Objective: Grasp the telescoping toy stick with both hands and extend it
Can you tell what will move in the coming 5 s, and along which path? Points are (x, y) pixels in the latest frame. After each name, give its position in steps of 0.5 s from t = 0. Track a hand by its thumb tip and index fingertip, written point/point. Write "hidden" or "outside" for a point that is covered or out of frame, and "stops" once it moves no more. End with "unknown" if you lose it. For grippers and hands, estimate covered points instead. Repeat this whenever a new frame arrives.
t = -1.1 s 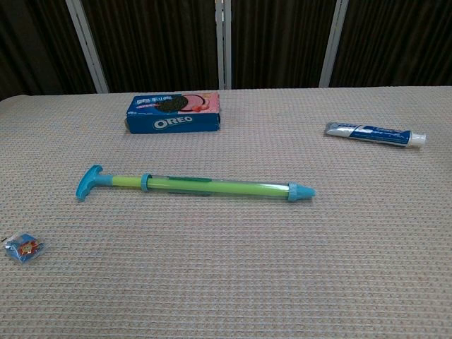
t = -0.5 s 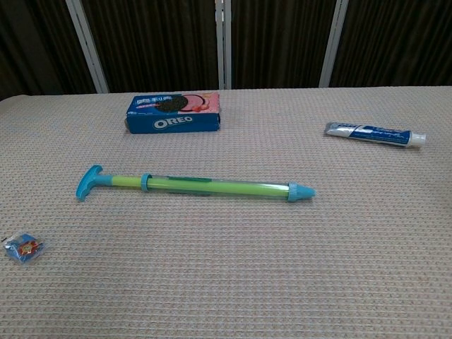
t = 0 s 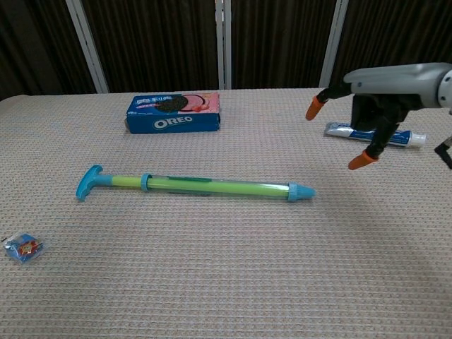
green and blue telescoping toy stick: (196, 186) (196, 186) (196, 186) (195, 188) (191, 194) (194, 199) (215, 194) (214, 194) (215, 194) (213, 197) (213, 198)
left robot hand: outside outside outside outside outside outside (58, 174)/(81, 135) (126, 184)/(141, 156) (138, 201)/(150, 176) (135, 204)/(145, 186) (132, 206)/(143, 189)
right robot hand: (350, 167)/(309, 119) (288, 195)/(264, 164) (276, 194)/(261, 170) (263, 197)/(250, 177) (262, 196)/(251, 181) (266, 194)/(256, 182) (285, 197)/(277, 184) (286, 197)/(278, 184) (287, 198)/(278, 185) (285, 201)/(276, 188) (285, 201)/(276, 189)

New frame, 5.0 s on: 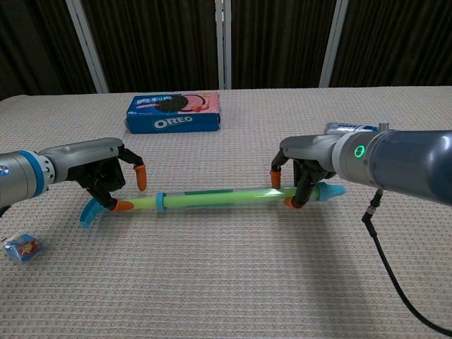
green and blue telescoping toy stick: (213, 198) (213, 199) (213, 199) (210, 190) (208, 181) (208, 172) (208, 161) (208, 154) (208, 152) (214, 154) (218, 163)
left robot hand: (132, 206)/(143, 189) (131, 210)/(140, 195) (131, 210)/(138, 198) (125, 202)/(129, 191) (102, 198)/(104, 189) (86, 194)/(81, 187) (71, 187)/(59, 183) (54, 185)/(42, 182) (44, 186)/(31, 183) (41, 188)/(34, 182) (37, 189)/(53, 162)
right robot hand: (285, 201)/(276, 189) (285, 202)/(276, 189) (286, 202)/(277, 189) (289, 190)/(282, 178) (308, 172)/(302, 161) (323, 158)/(318, 148) (342, 144)/(335, 136) (359, 133)/(352, 125) (369, 128)/(362, 119) (380, 128)/(371, 121) (385, 131)/(373, 112)

